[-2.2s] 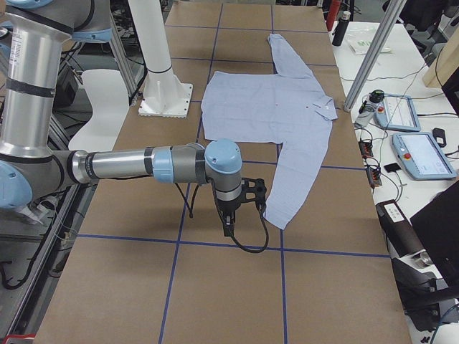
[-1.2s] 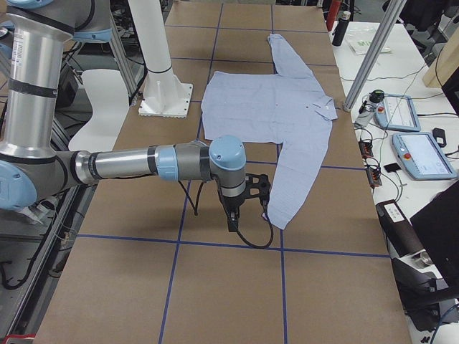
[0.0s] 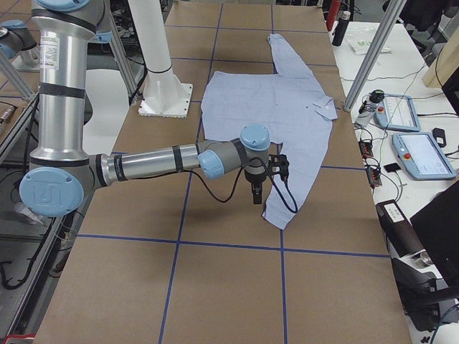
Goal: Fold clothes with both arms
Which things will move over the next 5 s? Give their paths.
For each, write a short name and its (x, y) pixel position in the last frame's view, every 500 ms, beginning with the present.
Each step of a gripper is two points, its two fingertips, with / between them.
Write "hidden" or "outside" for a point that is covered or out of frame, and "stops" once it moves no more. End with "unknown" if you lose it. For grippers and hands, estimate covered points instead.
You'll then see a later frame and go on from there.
robot's right gripper: (256, 180)/(257, 201) (262, 191)/(266, 211) (263, 203)/(269, 220) (262, 210)/(267, 225) (264, 211)/(269, 224) (265, 209)/(270, 222) (266, 208)/(271, 220) (268, 208)/(272, 218) (270, 213)/(271, 214) (272, 214)/(272, 214) (272, 209)/(272, 217)

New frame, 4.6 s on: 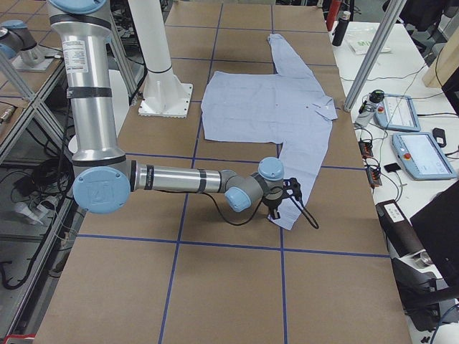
light blue long-sleeved shirt: (275, 117) (275, 117) (275, 117) (275, 117) (275, 117) (275, 117) (275, 116) (274, 114) (273, 112) (272, 108) (271, 106)
robot's right gripper: (273, 214)/(273, 214) (272, 208)/(272, 219) (274, 214)/(272, 224) (276, 215)/(274, 225) (275, 213)/(273, 223) (274, 213)/(273, 222) (276, 211)/(276, 212) (282, 187)/(282, 187) (296, 133)/(296, 133) (303, 94)/(303, 94) (308, 70)/(308, 70)

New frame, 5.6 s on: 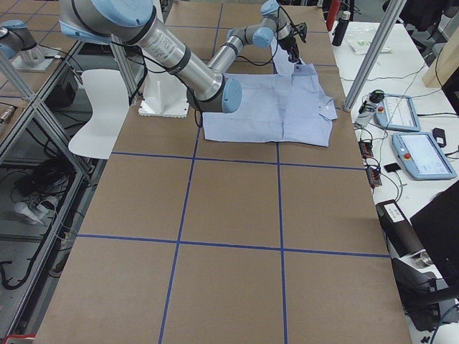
robot's left gripper: outside outside outside outside (275, 3)/(270, 9) (275, 12)/(273, 18) (275, 23)/(274, 28) (275, 29)/(273, 35) (274, 32)/(272, 37) stops
robot's right gripper: (300, 66)/(300, 66) (294, 64)/(293, 67) (293, 50)/(291, 60) (291, 58)/(290, 68) (284, 89)/(287, 101) (273, 122)/(279, 137) (264, 144)/(272, 161) stops

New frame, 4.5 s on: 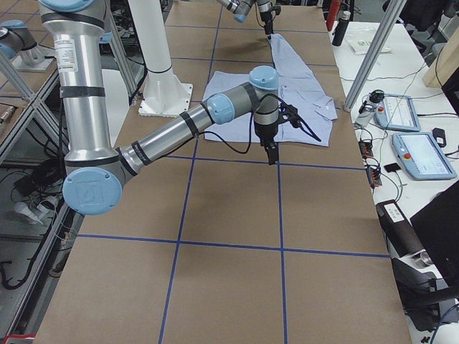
robot's left gripper: (273, 34)/(270, 39) (272, 35)/(270, 40) (271, 38)/(271, 39) (274, 38)/(274, 38) (283, 35)/(283, 35) (288, 42)/(288, 42) (288, 61)/(288, 61) (286, 81)/(286, 81) (282, 88)/(284, 91) (278, 85)/(282, 93) (280, 90)/(283, 98)

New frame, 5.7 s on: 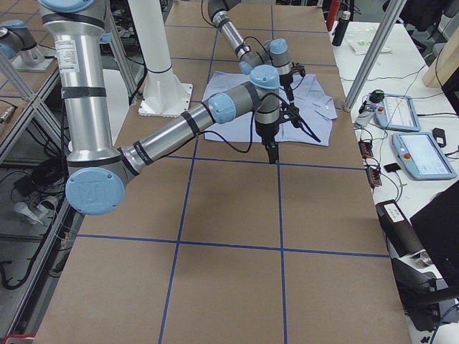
robot's left gripper: (290, 99)/(293, 106) (289, 102)/(291, 108) (284, 105)/(287, 112) (280, 108)/(283, 115) (277, 112)/(279, 118) (267, 119)/(270, 124) (262, 117)/(264, 122) (252, 97)/(252, 102) (243, 66)/(240, 71) (236, 49)/(233, 53) (233, 52)/(231, 57)
robot's right gripper: (266, 145)/(273, 163) (266, 146)/(273, 164) (266, 147)/(273, 165) (266, 148)/(273, 165) (266, 148)/(273, 165) (265, 149)/(272, 166) (266, 146)/(272, 163) (263, 128)/(266, 146) (245, 111)/(244, 128) (228, 109)/(226, 124) (225, 109)/(223, 124)

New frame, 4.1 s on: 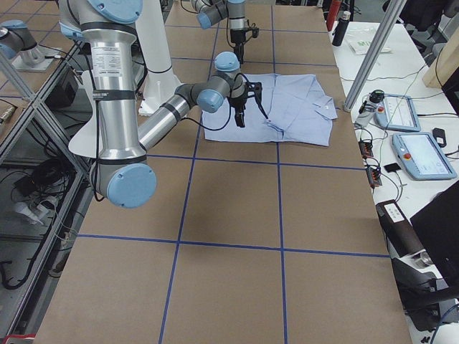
robot's left gripper: (241, 61)/(238, 65) (236, 48)/(233, 52) (231, 55)/(230, 60) (228, 67)/(228, 73) (225, 71)/(225, 75) (223, 71)/(223, 75) (221, 71)/(220, 76) (218, 73)/(218, 76) stops
robot's right gripper: (241, 110)/(240, 126) (226, 109)/(224, 124) (225, 109)/(223, 124) (225, 109)/(223, 124) (225, 109)/(223, 124) (225, 110)/(223, 124) (225, 110)/(223, 124) (225, 111)/(223, 125) (224, 111)/(222, 126) (224, 114)/(221, 129) (222, 117)/(219, 132)

